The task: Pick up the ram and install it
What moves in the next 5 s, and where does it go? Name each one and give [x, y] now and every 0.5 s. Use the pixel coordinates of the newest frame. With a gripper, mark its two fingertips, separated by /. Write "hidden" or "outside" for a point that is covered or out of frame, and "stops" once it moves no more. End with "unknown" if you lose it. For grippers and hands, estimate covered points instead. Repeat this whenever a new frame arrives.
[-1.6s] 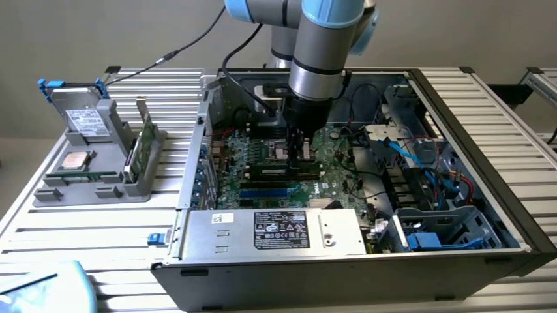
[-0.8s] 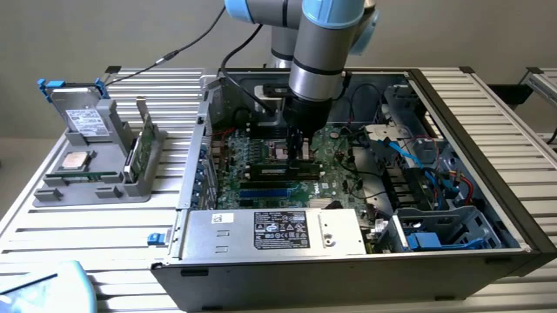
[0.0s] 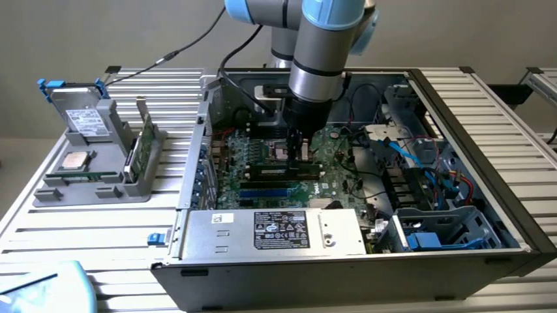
gripper: [290, 172]/[290, 173] [290, 172]/[290, 173] [290, 172]/[290, 173] [290, 171]/[290, 175] [289, 167]/[291, 178] [289, 162]/[292, 179] [290, 155]/[293, 172] [290, 152]/[293, 169] [290, 157]/[292, 166] [291, 161]/[291, 163] [292, 161]/[292, 161]

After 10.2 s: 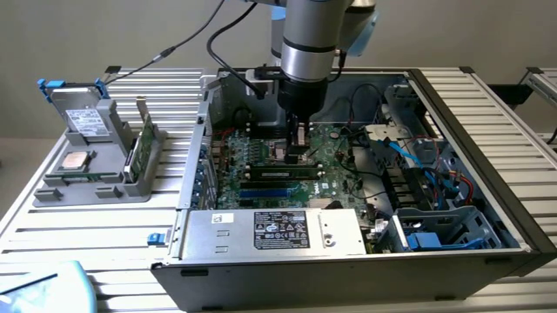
gripper: [291, 161]/[291, 161] [285, 161]/[285, 161] [282, 163]/[282, 163] [281, 165]/[281, 165] [280, 166]/[280, 166] [280, 167]/[280, 167] [280, 167]/[280, 167] [280, 168]/[280, 168] [280, 166]/[280, 166] [281, 163]/[281, 163] [287, 166]/[287, 166]

